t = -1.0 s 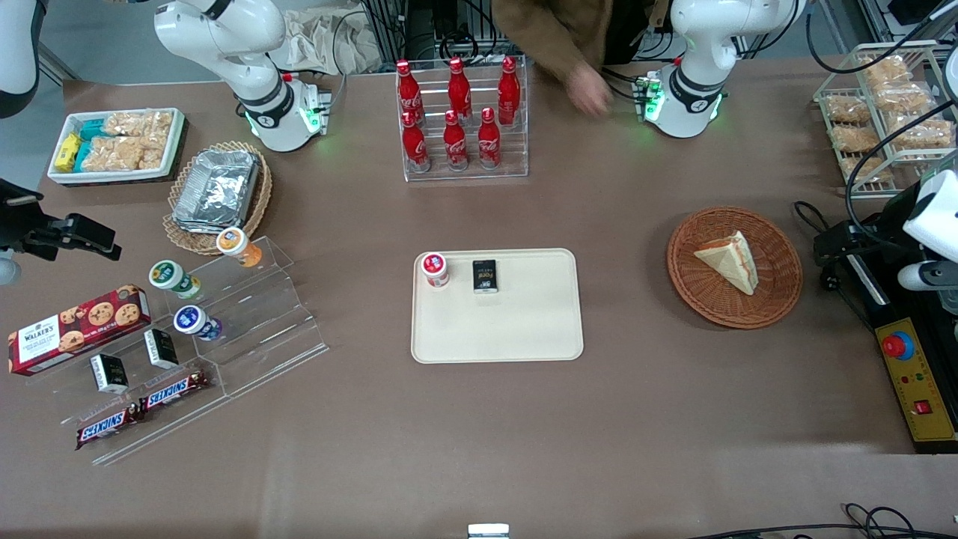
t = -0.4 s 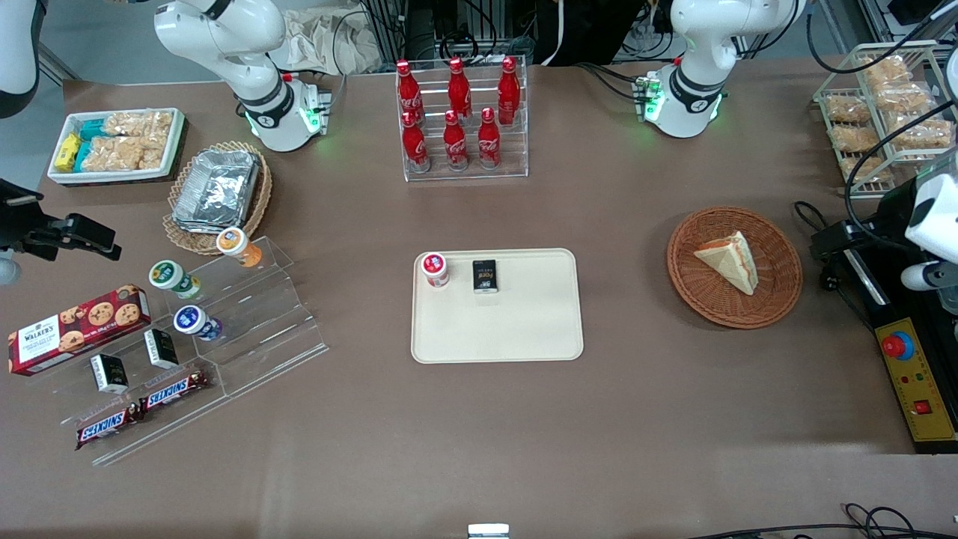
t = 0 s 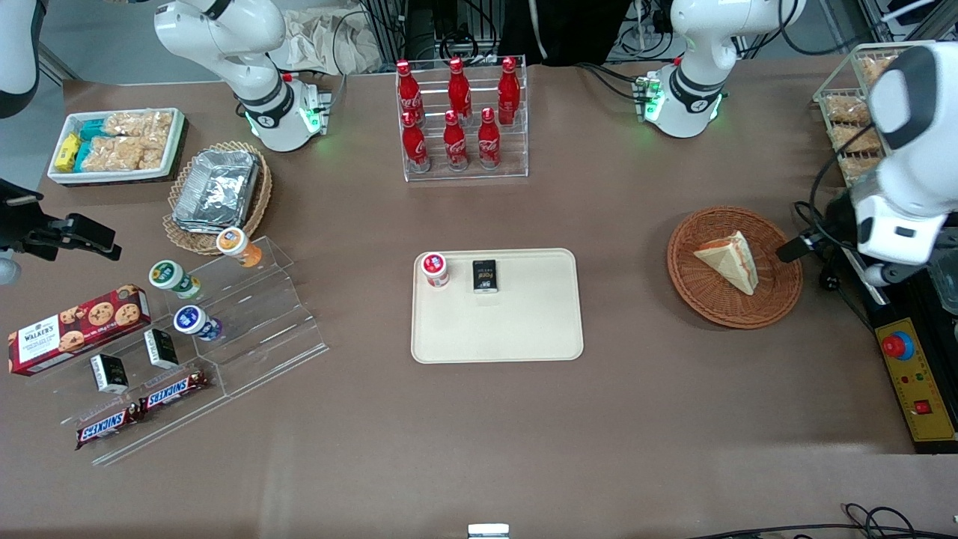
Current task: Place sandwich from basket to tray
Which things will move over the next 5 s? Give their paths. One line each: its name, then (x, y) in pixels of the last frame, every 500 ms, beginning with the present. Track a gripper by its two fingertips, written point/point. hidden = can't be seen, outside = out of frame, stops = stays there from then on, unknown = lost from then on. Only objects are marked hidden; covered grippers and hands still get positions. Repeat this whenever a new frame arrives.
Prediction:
triangular wrapped sandwich: (730, 262) (730, 262) (730, 262) (730, 262) (732, 262) (745, 257) (696, 253) (625, 277) (594, 296) (565, 314) (563, 316)
gripper: (781, 258)/(822, 233) (748, 259)/(774, 228) (724, 263)/(747, 234) (727, 265)/(743, 243) (733, 262)/(739, 252) (754, 252)/(760, 246) (700, 242)/(710, 238) (619, 253)/(629, 251) (573, 290)/(583, 289) (562, 302)/(570, 302) (548, 305)/(578, 305)

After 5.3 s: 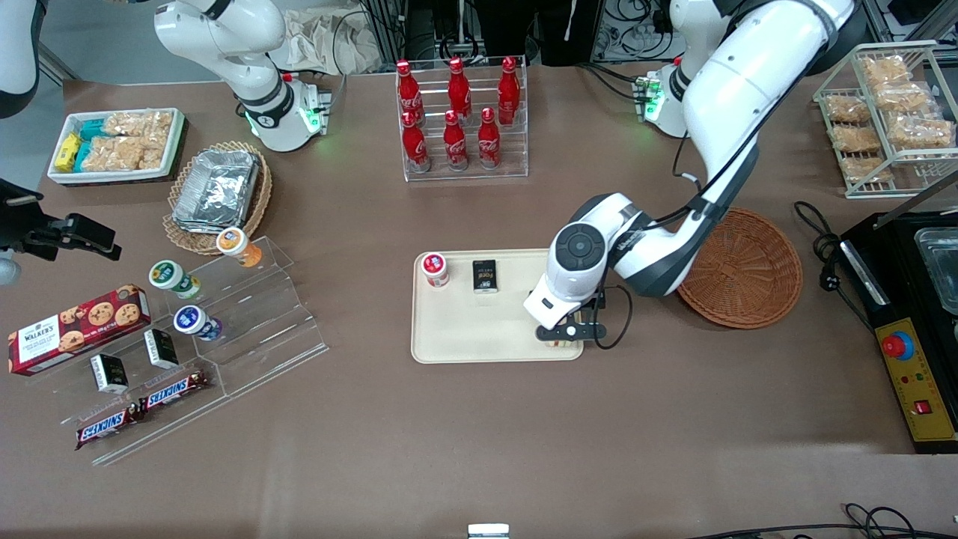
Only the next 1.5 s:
gripper: (542, 310)/(584, 309) (559, 307)/(605, 294) (668, 251)/(719, 230) (786, 219)/(847, 213)

